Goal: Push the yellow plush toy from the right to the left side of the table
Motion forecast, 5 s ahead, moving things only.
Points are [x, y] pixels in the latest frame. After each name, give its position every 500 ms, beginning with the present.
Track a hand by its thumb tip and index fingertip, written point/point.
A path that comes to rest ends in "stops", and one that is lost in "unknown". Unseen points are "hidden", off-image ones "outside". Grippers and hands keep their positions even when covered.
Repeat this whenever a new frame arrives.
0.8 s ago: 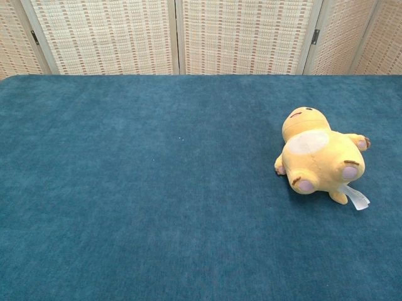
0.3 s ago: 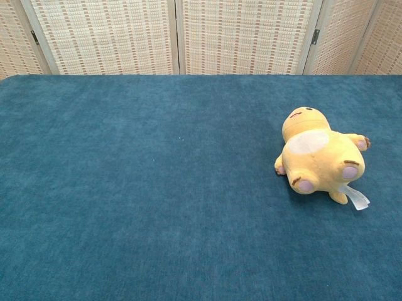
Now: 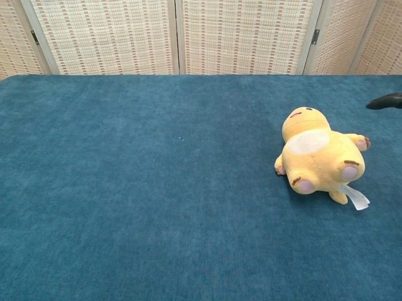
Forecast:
yellow plush toy: [320, 154] [318, 155] [271, 166] [234, 187] [225, 196] [224, 195] [224, 196] [224, 196] [223, 199] [210, 187] [107, 173]
left robot hand: outside outside outside outside outside outside [105, 235]/[166, 144] [177, 233]/[239, 152] [217, 239]/[273, 172] [210, 220]/[247, 177] [94, 210]/[139, 175]
right robot hand: [401, 164]/[367, 106] [349, 183]/[309, 126] [301, 196]/[252, 144] [263, 212]/[216, 167] [268, 221]/[215, 152] outside outside outside outside outside outside

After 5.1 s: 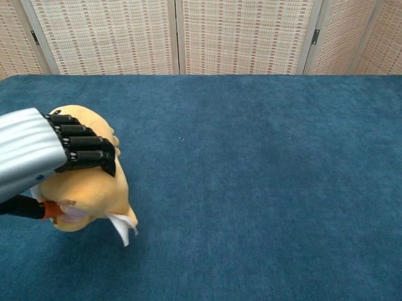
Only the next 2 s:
yellow plush toy: [82, 171] [45, 186] [30, 196] [35, 190] [44, 187]
left robot hand: [65, 209]/[114, 175] [27, 220]/[74, 185] [0, 236]/[66, 184] [0, 223]/[33, 149] outside

